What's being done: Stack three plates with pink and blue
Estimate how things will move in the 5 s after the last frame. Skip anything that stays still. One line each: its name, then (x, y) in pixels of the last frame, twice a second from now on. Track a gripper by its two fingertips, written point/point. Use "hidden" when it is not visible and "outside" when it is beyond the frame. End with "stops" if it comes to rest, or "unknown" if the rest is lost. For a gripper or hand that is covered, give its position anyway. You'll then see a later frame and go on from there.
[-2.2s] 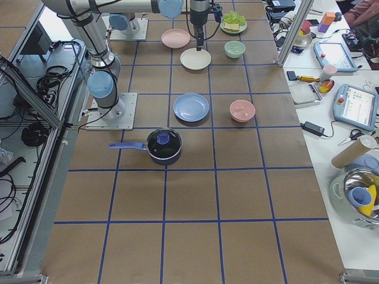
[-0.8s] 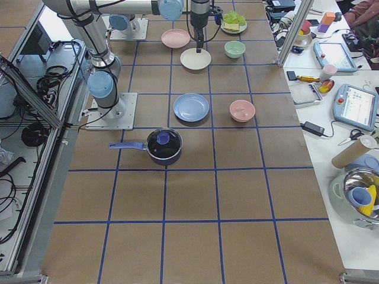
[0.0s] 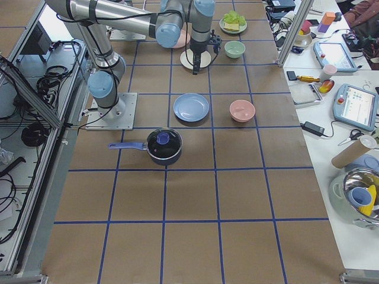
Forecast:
pink plate: (176, 38) hidden hidden hidden (176, 38) (176, 38) (176, 38) (176, 38) (178, 37) (181, 35) (185, 32)
robot's left gripper: outside outside outside outside (187, 5)/(188, 13) (178, 25)/(179, 34) (173, 37)/(174, 45) (174, 40)/(174, 46) (173, 42)/(174, 46) (175, 43)/(175, 43) (183, 37)/(183, 37)
robot's right gripper: (195, 61)/(195, 74) (194, 73)/(192, 86) (192, 81)/(191, 94) (193, 84)/(193, 97) (195, 92)/(195, 105) (195, 107)/(197, 121) (194, 113)/(195, 125) (192, 115)/(193, 125) (191, 118)/(191, 124) (191, 120)/(191, 122) (191, 120)/(191, 121)

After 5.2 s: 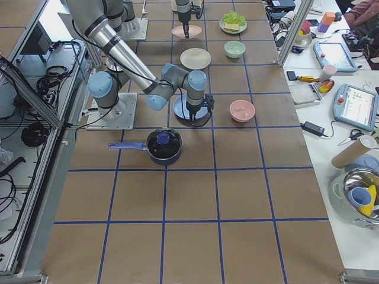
pink plate: (187, 31) (189, 38) (192, 45) (194, 51) (196, 57) stops
blue plate: (191, 107) (191, 106) (191, 105) (190, 100) (190, 95) (190, 88) (190, 81) (192, 72) (196, 61) (196, 57) (197, 55)
robot's left gripper: (186, 35)/(186, 35) (189, 39)/(189, 40) (192, 49)/(193, 49) (196, 55)/(196, 56) (196, 57)/(196, 60) (200, 45)/(201, 54) (198, 26)/(198, 35) (193, 4)/(193, 12) outside outside outside
robot's right gripper: (192, 120)/(192, 120) (191, 118)/(191, 118) (191, 117)/(191, 117) (190, 113)/(190, 114) (191, 109)/(191, 109) (190, 106)/(190, 107) (189, 97)/(189, 97) (191, 82)/(191, 82) (192, 69)/(192, 69) (192, 63)/(192, 64) (192, 62)/(192, 62)

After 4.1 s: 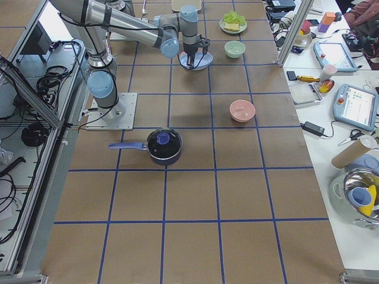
robot's right gripper: (192, 68)/(192, 68) (192, 63)/(191, 63) (192, 62)/(192, 63) (194, 61)/(194, 62) (195, 61)/(195, 62) (196, 62)/(195, 63) (199, 57)/(199, 66) (204, 58)/(203, 70) (199, 57)/(199, 68) (203, 41)/(204, 53) (201, 40)/(202, 52)

